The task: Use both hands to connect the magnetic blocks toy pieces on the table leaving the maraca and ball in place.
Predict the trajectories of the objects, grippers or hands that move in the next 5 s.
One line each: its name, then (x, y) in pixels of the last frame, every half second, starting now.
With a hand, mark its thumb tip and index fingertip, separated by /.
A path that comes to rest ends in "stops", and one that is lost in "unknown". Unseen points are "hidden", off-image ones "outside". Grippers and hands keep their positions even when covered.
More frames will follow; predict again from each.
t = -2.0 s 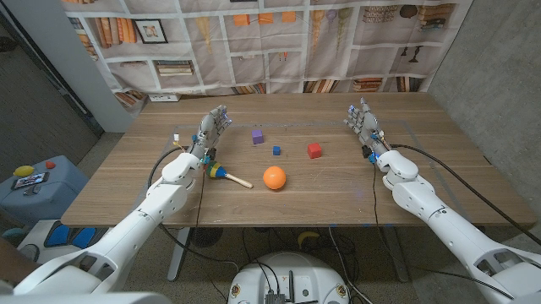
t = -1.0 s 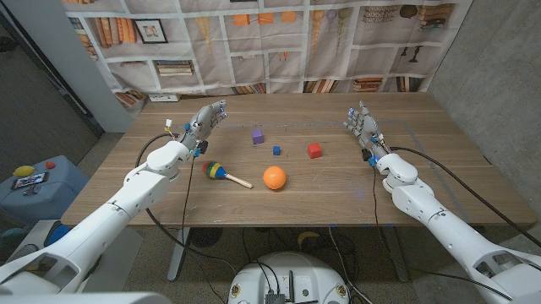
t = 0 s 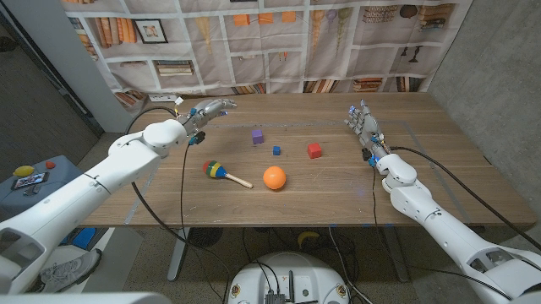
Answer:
left robot hand: (237, 106)/(233, 101) (242, 109)/(237, 103) (246, 115)/(242, 106) (252, 122)/(247, 109) (254, 125)/(249, 110) (256, 126)/(250, 112) (260, 127)/(253, 113) (262, 129)/(255, 116) (263, 133)/(256, 120) (262, 138)/(257, 125) (260, 141)/(257, 128)
right robot hand: (363, 101)/(352, 107) (363, 101)/(353, 107) (364, 101)/(354, 107) (366, 101)/(355, 108) (368, 103)/(357, 109) (369, 103)/(358, 109) (369, 104)/(359, 109) stops

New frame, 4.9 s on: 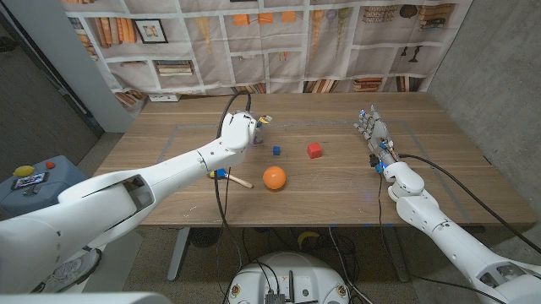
right robot hand: (373, 106)/(363, 111) (373, 106)/(363, 111) (373, 106)/(363, 111) (373, 106)/(363, 111) (370, 106)/(361, 111) (368, 105)/(360, 110) (359, 110)/(353, 109) (348, 115)/(346, 108) (337, 118)/(339, 108) (331, 127)/(331, 111) (327, 135)/(325, 115)

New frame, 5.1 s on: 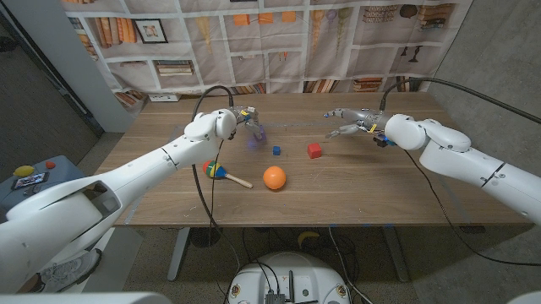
right robot hand: (326, 137)/(325, 116) (324, 141)/(320, 120) (321, 145)/(315, 123) (320, 151)/(313, 128) (320, 155)/(312, 133) (320, 156)/(311, 138) (318, 156)/(311, 140) (318, 155)/(311, 141) stops

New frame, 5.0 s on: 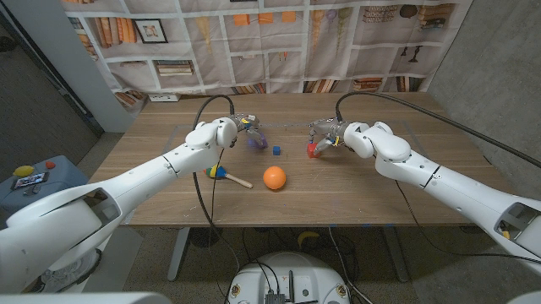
purple cube: (261, 142) (261, 141) (263, 138) (265, 135) (267, 134) (270, 133) (272, 133) (275, 133) (277, 133) stops
red cube: (314, 149) (314, 149) (315, 145) (313, 141) (310, 138) (306, 135) (303, 133) (299, 131) (296, 130) (291, 129) (287, 129)
left robot hand: (262, 144)/(260, 134) (261, 143)/(260, 133) (264, 140)/(261, 130) (266, 138)/(264, 128) (268, 137)/(265, 126) (270, 136)/(267, 125) (273, 136)/(269, 125) (275, 137)/(271, 125) (278, 137)/(273, 126) stops
right robot hand: (315, 153)/(311, 141) (314, 151)/(311, 140) (314, 148)/(313, 137) (313, 143)/(311, 132) (310, 139)/(308, 129) (306, 137)/(305, 126) (303, 135)/(301, 124) (299, 133)/(297, 122) (295, 133)/(293, 122) (291, 133)/(288, 121) (288, 133)/(285, 121)

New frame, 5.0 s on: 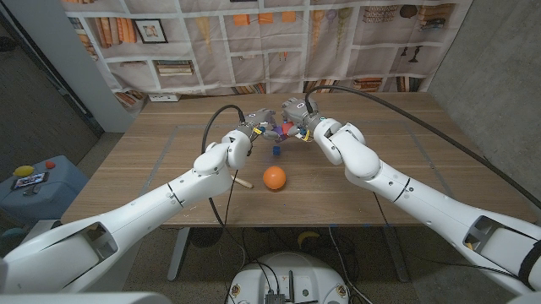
purple cube: (279, 133) (278, 133) (278, 133) (279, 133) (279, 133) (279, 133) (277, 133) (274, 133) (266, 133) (259, 133) (254, 136)
red cube: (287, 129) (286, 129) (286, 129) (287, 129) (287, 129) (287, 129) (286, 129) (282, 129) (276, 128) (268, 129) (263, 133)
left robot hand: (279, 139)/(276, 126) (279, 139)/(276, 126) (279, 139)/(276, 126) (279, 139)/(276, 126) (279, 139)/(276, 126) (279, 139)/(276, 126) (278, 139)/(274, 126) (274, 139)/(270, 125) (267, 139)/(263, 124) (260, 139)/(255, 125) (255, 142)/(251, 128)
right robot hand: (288, 133)/(285, 121) (287, 133)/(283, 120) (287, 133)/(282, 119) (287, 134)/(281, 117) (288, 134)/(281, 117) (288, 136)/(281, 116) (290, 139)/(284, 116) (292, 139)/(290, 115) (297, 136)/(297, 113) (300, 131)/(302, 112) (301, 126)/(306, 110)

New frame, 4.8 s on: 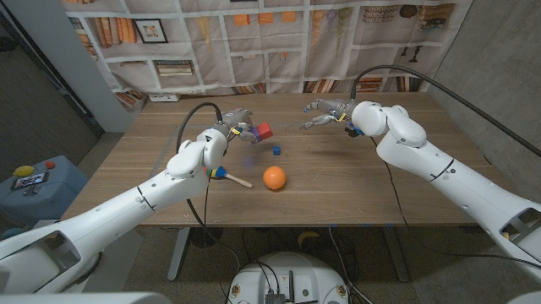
purple cube: (255, 134) (252, 140) (248, 144) (246, 148) (244, 151) stops
red cube: (265, 131) (261, 136) (257, 141) (255, 144) (253, 147) stops
left robot hand: (256, 140)/(252, 126) (253, 145)/(249, 131) (250, 150)/(245, 136) (248, 153)/(242, 139) (247, 155)/(240, 142) (246, 156)/(239, 143) (246, 156)/(239, 145) (247, 156)/(238, 144) (247, 152)/(237, 139) (247, 144)/(237, 130) (249, 136)/(238, 123)
right robot hand: (300, 128)/(305, 111) (303, 123)/(307, 108) (305, 118)/(309, 106) (307, 114)/(311, 103) (308, 112)/(313, 102) (309, 112)/(313, 102) (310, 112)/(313, 102) (310, 111)/(314, 102) (311, 111)/(315, 103) (312, 111)/(317, 103) (315, 109)/(320, 102)

